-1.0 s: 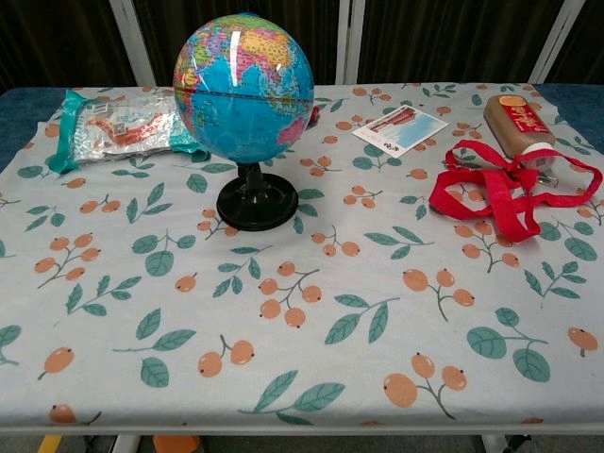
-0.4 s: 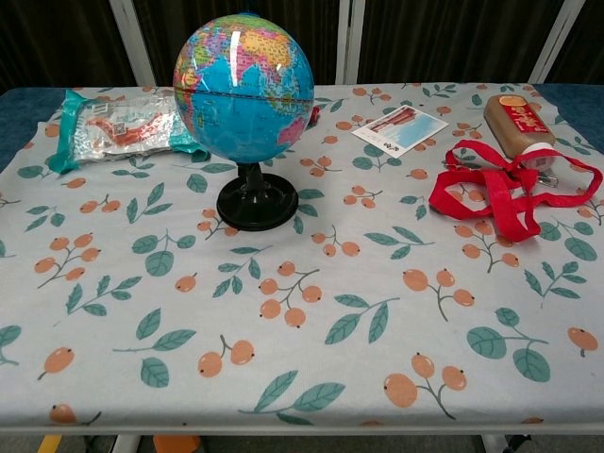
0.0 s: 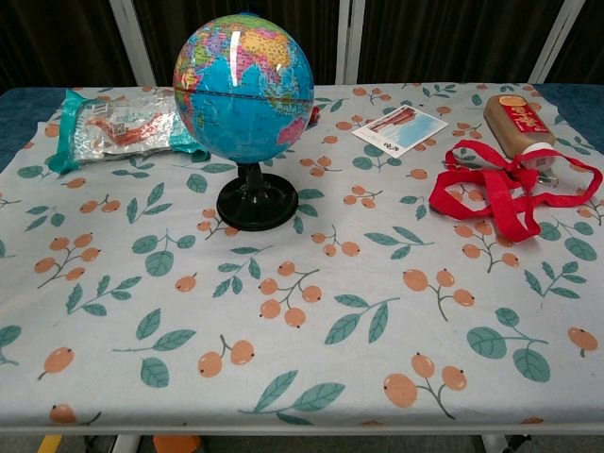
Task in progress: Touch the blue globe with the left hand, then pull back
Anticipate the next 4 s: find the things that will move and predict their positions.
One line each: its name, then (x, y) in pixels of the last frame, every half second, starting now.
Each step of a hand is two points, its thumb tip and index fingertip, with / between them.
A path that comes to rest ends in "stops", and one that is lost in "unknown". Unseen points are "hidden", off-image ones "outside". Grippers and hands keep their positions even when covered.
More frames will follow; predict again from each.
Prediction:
left robot hand: outside (147, 122)/(203, 0) (178, 163)/(274, 41) (153, 160)/(243, 37) (90, 146)/(160, 26) (126, 127)/(193, 0) (180, 153)/(261, 35) (144, 155)/(224, 33) (61, 153)/(126, 35)

